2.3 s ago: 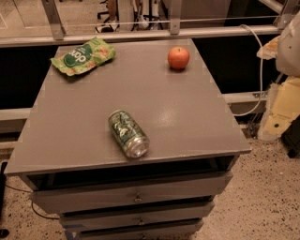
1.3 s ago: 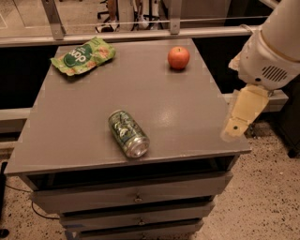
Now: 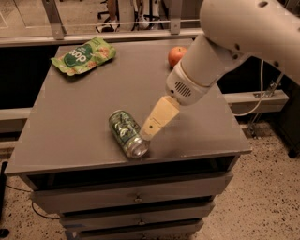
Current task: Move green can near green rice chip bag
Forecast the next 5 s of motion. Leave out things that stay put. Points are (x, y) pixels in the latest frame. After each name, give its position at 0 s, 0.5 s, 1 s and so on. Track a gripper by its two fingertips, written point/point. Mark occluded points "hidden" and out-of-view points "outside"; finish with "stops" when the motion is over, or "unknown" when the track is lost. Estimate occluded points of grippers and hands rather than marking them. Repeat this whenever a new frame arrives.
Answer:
green can: (128, 134) (128, 134) (128, 134) (128, 133) (128, 133) (133, 131) (147, 118) (160, 104) (158, 99) (148, 89) (135, 78)
robot gripper with yellow fingers: (144, 136)/(168, 87) (128, 139)/(153, 95) (112, 142)/(137, 102) (114, 144)/(135, 112) (116, 147)/(132, 123) (124, 145)/(137, 122) (142, 131)/(151, 109) (156, 116)/(164, 95) (154, 112)/(162, 91) (144, 101)/(152, 81) (131, 90)/(139, 70)

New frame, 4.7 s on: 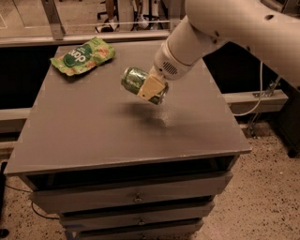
green can: (144, 86) (129, 74) (114, 62) (105, 51) (96, 45) (94, 47) (94, 49) (96, 51) (97, 53) (95, 55) (93, 58)
robot gripper with yellow fingers: (141, 97)/(149, 78) (126, 86)/(134, 66) (110, 74)/(119, 54) (101, 62)/(110, 44) (90, 54)/(100, 38) (88, 56)/(98, 41) (87, 57)/(97, 43) (88, 60)/(99, 45) (90, 62)/(101, 47) (90, 68)/(104, 50) (90, 74)/(108, 52)

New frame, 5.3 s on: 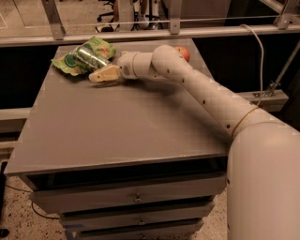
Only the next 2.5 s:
robot gripper with yellow fingers: (90, 78)/(111, 53) (93, 79)/(114, 53) (96, 79)/(117, 53) (102, 80)/(124, 53) (114, 81)/(137, 51) (130, 82)/(156, 49)

